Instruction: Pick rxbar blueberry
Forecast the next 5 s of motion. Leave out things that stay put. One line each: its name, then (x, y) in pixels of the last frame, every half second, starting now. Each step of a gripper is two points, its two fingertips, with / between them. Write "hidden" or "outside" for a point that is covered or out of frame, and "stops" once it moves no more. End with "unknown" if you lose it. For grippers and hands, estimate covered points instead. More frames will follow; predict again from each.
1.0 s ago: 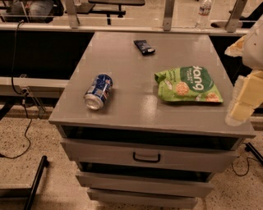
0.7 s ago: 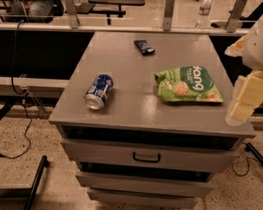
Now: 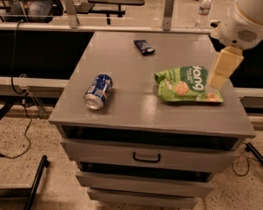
robot gripper: (211, 89)/(212, 35) (187, 67)/(200, 24) (171, 55)/(188, 19) (158, 49)/(178, 18) (150, 46)/(172, 21) (142, 48)/(165, 27) (137, 51)/(159, 32) (134, 52)/(156, 34) (131, 54)/(153, 37) (135, 51)/(151, 40) (138, 50)/(149, 42)

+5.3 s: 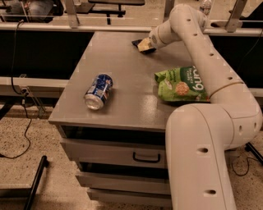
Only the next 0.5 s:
dark blue rxbar blueberry bar: (144, 46) (143, 36)
robot gripper: (140, 49)/(148, 43) (141, 39)/(148, 33)

